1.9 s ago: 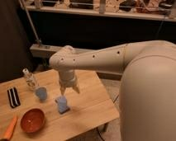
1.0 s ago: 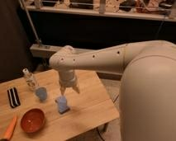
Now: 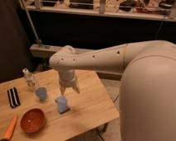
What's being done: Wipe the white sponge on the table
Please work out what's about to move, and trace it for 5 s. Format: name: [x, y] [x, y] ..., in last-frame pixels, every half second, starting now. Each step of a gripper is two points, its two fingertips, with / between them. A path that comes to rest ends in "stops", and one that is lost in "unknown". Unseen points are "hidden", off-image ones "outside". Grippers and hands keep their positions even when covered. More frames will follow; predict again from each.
robot's right gripper: [62, 93]/[79, 91] [62, 93]/[79, 91] [62, 93]/[79, 91] [62, 93]/[79, 91] [56, 91]/[72, 86] [55, 95]/[70, 87] [53, 100]/[68, 93] [53, 104]/[68, 97] [55, 105]/[69, 98] [55, 105]/[69, 98] [54, 106]/[68, 99]

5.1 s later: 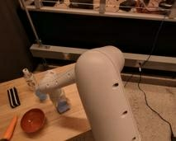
light blue sponge: [62, 105] [62, 105] [62, 105] [62, 105] [60, 103] [58, 98] [57, 90] hidden hidden hidden hidden
robot's right gripper: [54, 106]/[68, 99] [54, 106]/[67, 99] [57, 105]/[62, 102] [59, 104]/[60, 103] [57, 102]/[58, 101] [53, 99]/[54, 98] [54, 88]/[55, 88] [53, 84]/[54, 83] [59, 80]/[60, 79] [69, 80]/[70, 79] [81, 81]/[82, 80]

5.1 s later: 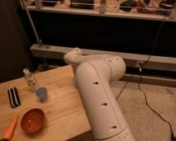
light blue sponge: hidden [85, 88] [86, 96] [86, 100] [79, 105] [68, 109] [60, 108] [55, 103] hidden hidden hidden
robot's right gripper: [83, 81]/[83, 81] [87, 88]/[88, 88] [86, 98]/[87, 98] [78, 105]/[79, 104] [71, 109]/[71, 109] [62, 108]/[63, 108] [55, 107]/[56, 106] [51, 103]/[51, 102] [57, 88]/[58, 87] [61, 85]/[62, 84] [69, 80]/[70, 80]

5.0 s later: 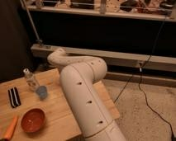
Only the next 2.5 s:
light blue sponge: hidden hidden hidden [88, 91] [89, 99] [85, 103]
robot's right gripper: [69, 80]/[70, 80] [77, 80]/[77, 79] [82, 82]/[82, 82] [87, 88]/[88, 88] [89, 98]/[90, 97] [79, 107]/[80, 106]

